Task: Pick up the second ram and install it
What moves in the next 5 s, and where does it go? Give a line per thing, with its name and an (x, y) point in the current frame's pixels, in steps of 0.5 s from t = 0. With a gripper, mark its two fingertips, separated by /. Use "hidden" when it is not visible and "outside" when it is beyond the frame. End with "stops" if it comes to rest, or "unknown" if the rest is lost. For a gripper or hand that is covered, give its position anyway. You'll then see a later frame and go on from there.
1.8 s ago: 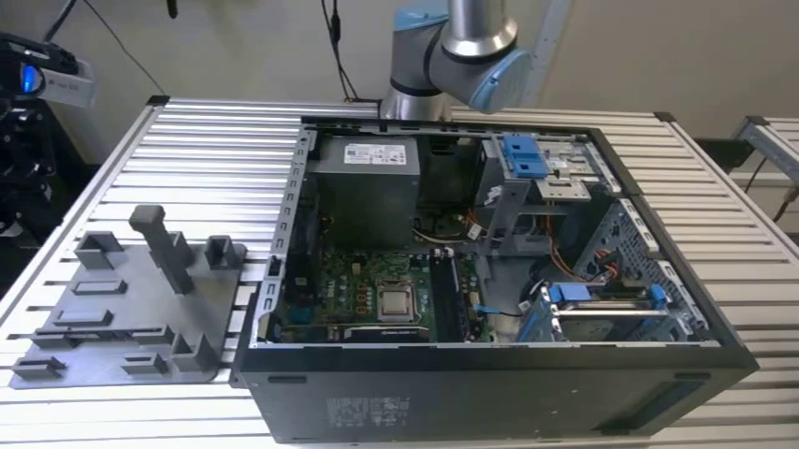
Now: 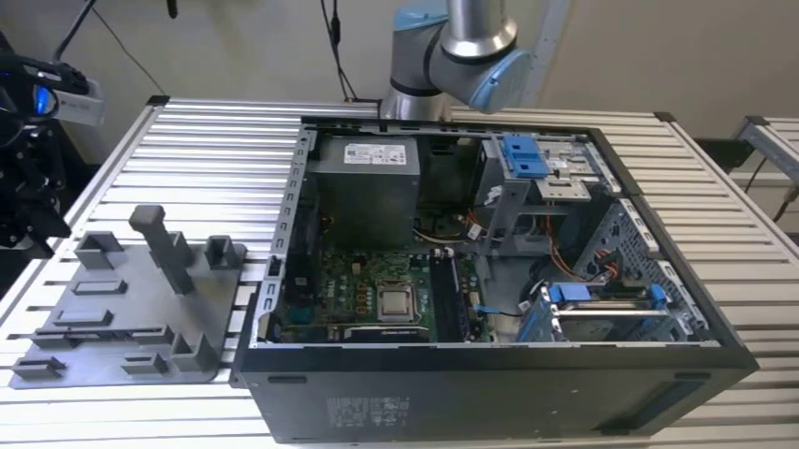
gripper: (60, 239)/(46, 260) (63, 243)/(50, 264) (68, 247)/(55, 268) (67, 251)/(54, 272) (69, 255)/(56, 276) (67, 263)/(54, 284) (64, 275)/(50, 297) (66, 282)/(52, 305) (70, 286)/(57, 308) stops

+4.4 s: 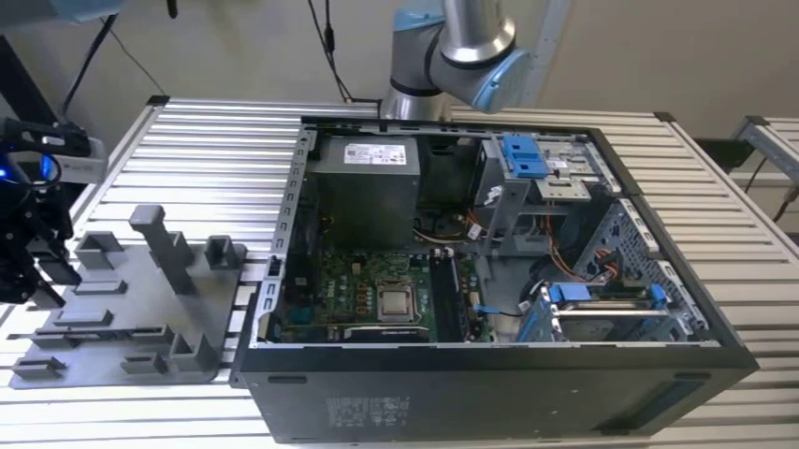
gripper: (72, 287)/(59, 309) (73, 288)/(60, 310) (73, 288)/(60, 310) (74, 289)/(61, 312) (77, 292)/(64, 314) (80, 295)/(67, 317) (82, 299)/(70, 321) (85, 302)/(73, 324) (87, 304)/(75, 326) (89, 307)/(78, 329) (92, 309)/(81, 331)

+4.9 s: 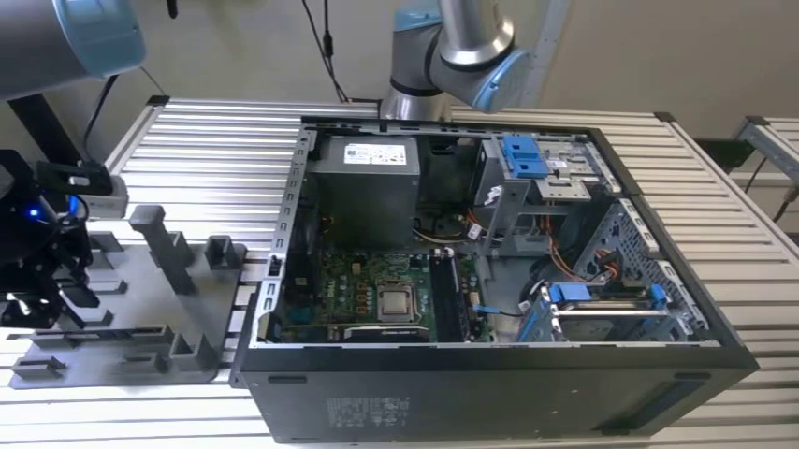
gripper: (91, 309)/(80, 331) (93, 310)/(83, 331) (96, 308)/(86, 329) (95, 308)/(86, 329) (92, 311)/(83, 332) (92, 317)/(82, 338) (95, 319)/(86, 340) (98, 321)/(88, 342) (100, 323)/(91, 344) stops

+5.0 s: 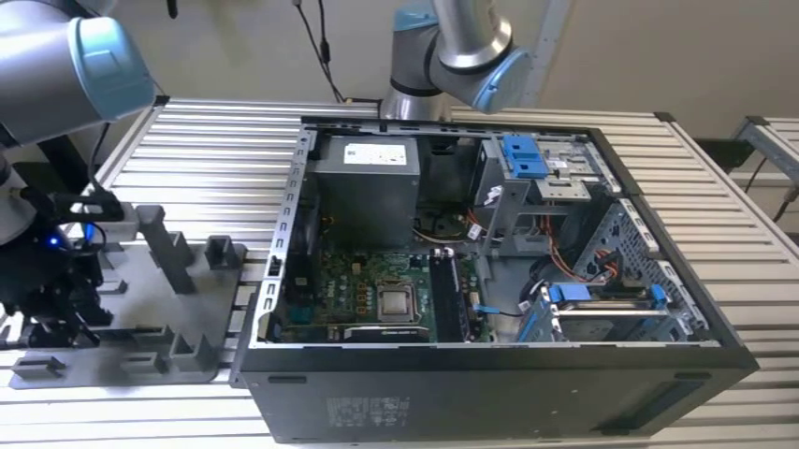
gripper: (104, 327)/(95, 348) (104, 327)/(96, 348) (104, 327)/(96, 348) (103, 332)/(98, 344) (101, 336)/(100, 340) (101, 336)/(100, 339) (101, 336)/(100, 339) (101, 336)/(100, 338) (97, 333)/(96, 335) (94, 329)/(93, 332) (90, 326)/(89, 328)

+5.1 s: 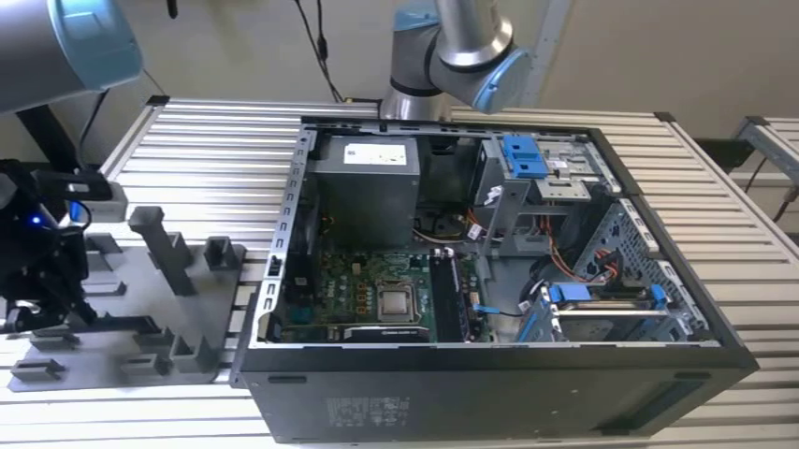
RAM stick: (89, 326) (86, 323) (84, 321) (81, 317) (78, 314) (75, 311) (73, 308) (70, 305) (68, 303) stops
gripper: (89, 325)/(88, 327) (88, 323)/(87, 325) (85, 320)/(84, 323) (82, 317)/(81, 320) (79, 314)/(78, 317) (76, 311)/(75, 314) (73, 308)/(72, 311) (70, 305)/(68, 308) (68, 303)/(67, 306) stops

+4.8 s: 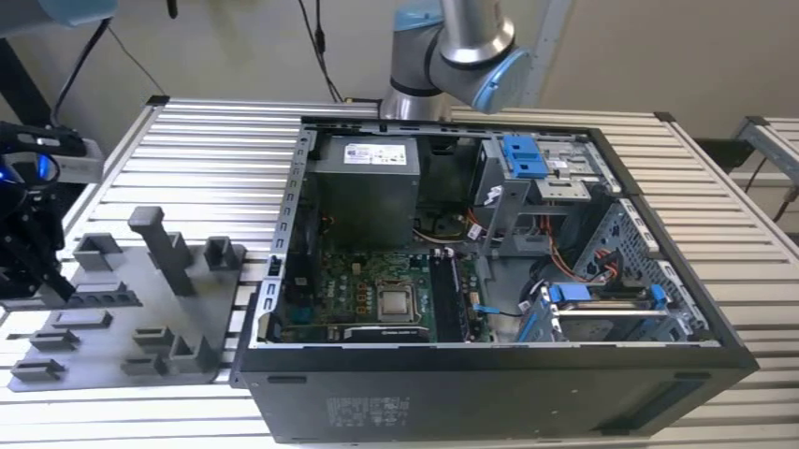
RAM stick: (65, 301) (62, 297) (59, 293) (53, 286) (46, 279) (36, 264) (26, 248) (16, 232) (6, 216) (1, 199) (0, 192)
gripper: (65, 301)/(64, 303) (63, 298)/(61, 300) (59, 293)/(58, 296) (54, 288)/(53, 290) (47, 280)/(46, 283) (37, 269)/(35, 271) (22, 254)/(20, 256) (5, 237)/(3, 240) outside outside outside

